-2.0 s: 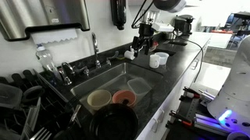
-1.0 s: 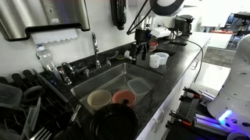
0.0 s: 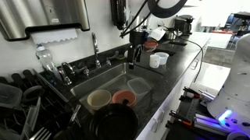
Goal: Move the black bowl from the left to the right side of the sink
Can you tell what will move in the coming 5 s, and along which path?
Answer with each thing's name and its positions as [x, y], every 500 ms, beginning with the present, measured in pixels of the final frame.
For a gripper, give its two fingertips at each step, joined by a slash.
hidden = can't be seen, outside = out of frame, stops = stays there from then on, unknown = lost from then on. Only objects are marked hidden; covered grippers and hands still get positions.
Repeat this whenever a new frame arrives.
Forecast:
black bowl: [114, 124] [114, 124] [114, 124] [114, 124] [114, 124] [114, 126] [113, 131] [115, 121] [122, 106] [129, 99] [135, 93]
gripper: [137, 61]/[132, 68] [123, 75]/[119, 85] [117, 79]/[114, 89] [118, 88]/[115, 100] [115, 101]/[113, 114] [113, 107]/[112, 116] [113, 113]/[112, 115] [115, 105]/[115, 106] [133, 85]/[133, 86] [145, 77]/[144, 77] [145, 76]/[145, 76]

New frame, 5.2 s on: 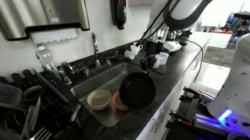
black bowl: [137, 90] [136, 82] [133, 64] [134, 56] [135, 54] [137, 51] [138, 49] [139, 48] [140, 50] [140, 51] [142, 52]
gripper: [145, 76]/[145, 76] [144, 72]/[143, 72] [144, 52]/[143, 52] [144, 49]/[143, 49] [144, 49]/[143, 49] [148, 45]/[147, 45] [148, 43]/[148, 43] [150, 44]/[149, 44] [149, 47]/[148, 47] [149, 49]/[149, 49] [151, 49]/[150, 49]

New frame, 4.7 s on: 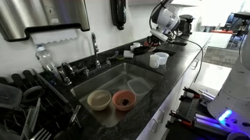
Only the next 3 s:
black bowl: [141, 51] [142, 53] [144, 56] stops
gripper: [149, 49]/[148, 48] [153, 51]/[152, 51] [152, 55]/[151, 54] [154, 54]/[149, 50] [153, 44]/[145, 38] [151, 40]/[142, 34] [151, 41]/[142, 34]

